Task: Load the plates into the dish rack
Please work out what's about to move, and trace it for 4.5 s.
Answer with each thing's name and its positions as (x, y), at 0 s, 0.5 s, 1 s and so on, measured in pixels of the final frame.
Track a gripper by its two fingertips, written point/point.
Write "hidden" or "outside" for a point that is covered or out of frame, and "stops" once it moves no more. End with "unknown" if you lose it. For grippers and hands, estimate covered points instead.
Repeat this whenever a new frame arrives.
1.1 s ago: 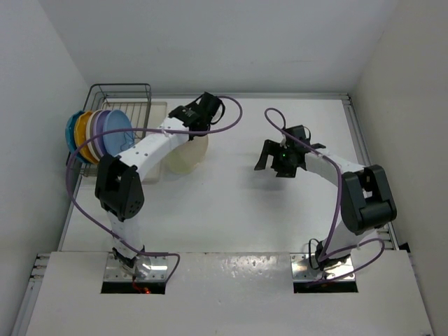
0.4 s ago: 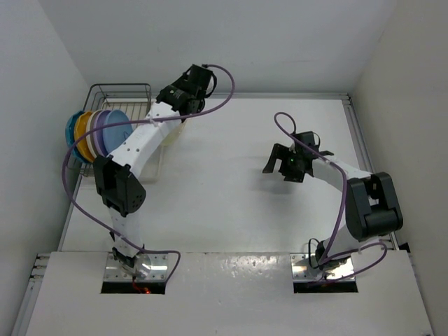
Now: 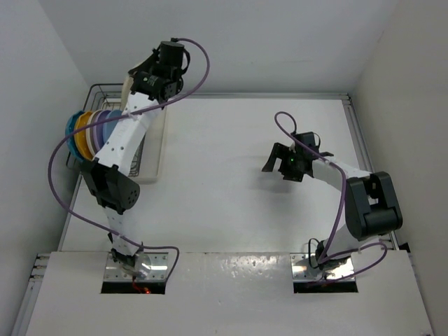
cream plate: (136, 95) (117, 106) (116, 121) (115, 120) (118, 126) (127, 134) stops
robot's left gripper: (131, 73)/(131, 73) (106, 89)/(106, 89) (105, 103)/(105, 103) (101, 101)/(101, 101) (106, 109)/(106, 109) (120, 118)/(120, 118) (106, 112)/(124, 123) (91, 145)/(116, 150) (101, 188)/(127, 192) (109, 184)/(134, 192)
robot's right gripper: (264, 170)/(283, 177) (262, 172)/(282, 180) (264, 172)/(283, 181) (265, 172)/(284, 181) (265, 172)/(284, 181) (266, 171)/(285, 180) (270, 167)/(290, 175) (293, 155)/(311, 166) (288, 167)/(302, 180) (286, 181)/(300, 193)

